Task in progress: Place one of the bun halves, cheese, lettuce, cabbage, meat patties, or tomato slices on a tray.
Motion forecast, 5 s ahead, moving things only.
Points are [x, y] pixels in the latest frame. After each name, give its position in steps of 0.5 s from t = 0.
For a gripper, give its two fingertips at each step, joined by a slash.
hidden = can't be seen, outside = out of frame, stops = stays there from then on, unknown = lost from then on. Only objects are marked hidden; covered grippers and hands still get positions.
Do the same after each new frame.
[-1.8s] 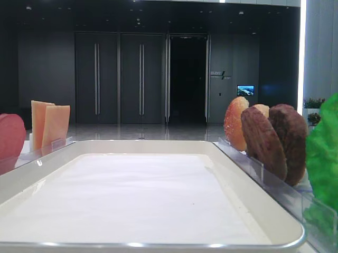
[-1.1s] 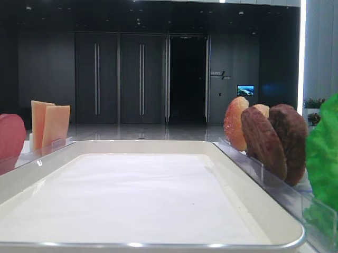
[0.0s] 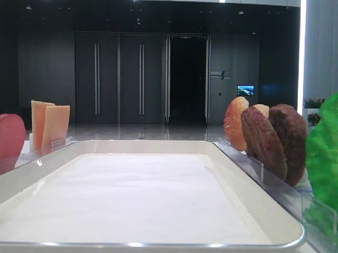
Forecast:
toasted bun half: hidden hidden hidden hidden hidden hidden hidden hidden hidden [58, 69] [106, 105]
black gripper: outside outside outside outside outside outside outside outside outside [62, 34]/[17, 40] [107, 72]/[69, 80]

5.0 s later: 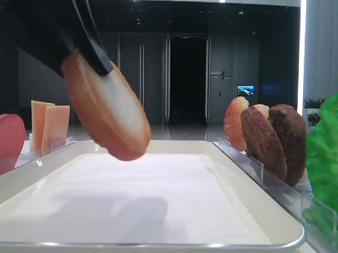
toasted bun half: [106, 105] [132, 134] [145, 155] [150, 171] [134, 196] [125, 208] stops
black gripper: [107, 72]/[69, 80] [129, 103]/[98, 111] [141, 126]/[112, 135] [143, 143]/[116, 153] [112, 150]/[74, 167] [70, 119]/[29, 138] [35, 69]/[2, 86] outside outside outside outside

